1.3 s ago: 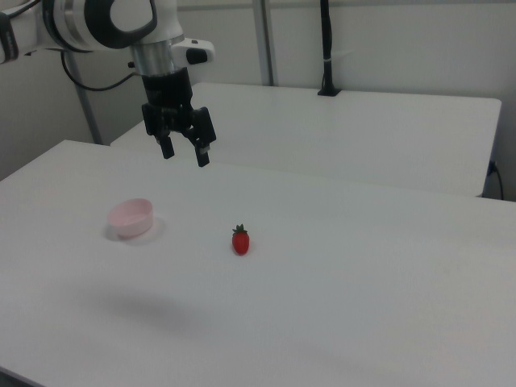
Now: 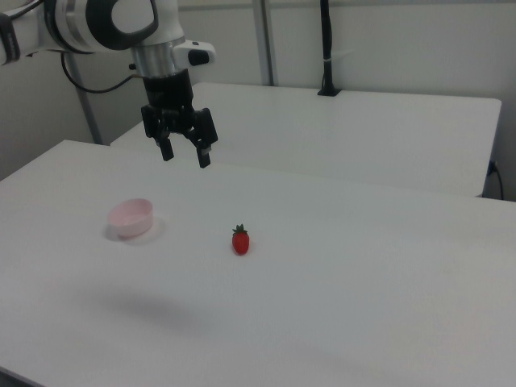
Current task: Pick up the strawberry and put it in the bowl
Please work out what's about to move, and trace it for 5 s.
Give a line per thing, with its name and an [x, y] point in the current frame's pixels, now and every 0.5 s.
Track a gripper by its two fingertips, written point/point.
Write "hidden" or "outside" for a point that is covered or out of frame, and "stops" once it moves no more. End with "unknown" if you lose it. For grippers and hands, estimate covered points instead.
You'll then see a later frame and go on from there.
red strawberry: [240, 241] [240, 241] [240, 241] [240, 241] [240, 241] [240, 241] [240, 241] [240, 241] [229, 232] [215, 219] [160, 205]
gripper: [203, 165]/[170, 160] [204, 166]/[170, 160] [204, 166]/[170, 160] [204, 166]/[170, 160] [204, 166]/[170, 160] [218, 169]/[182, 165] [249, 198]/[214, 194] [253, 225]/[224, 223] [245, 242]/[229, 240] [231, 227]/[216, 226] [157, 198]/[144, 195]

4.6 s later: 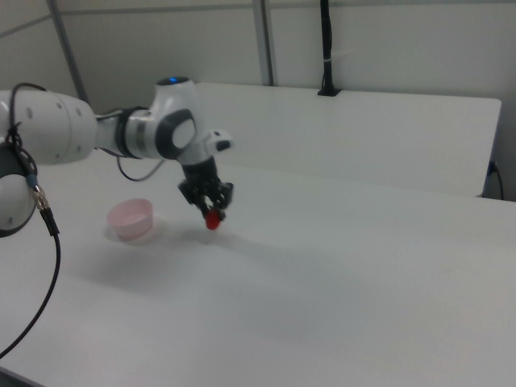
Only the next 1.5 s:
red strawberry: [213, 218] [153, 203] [128, 208] [124, 219]
gripper: [222, 220]/[208, 218] [151, 198]/[139, 195] [142, 195]/[121, 191] [155, 167]/[128, 162]

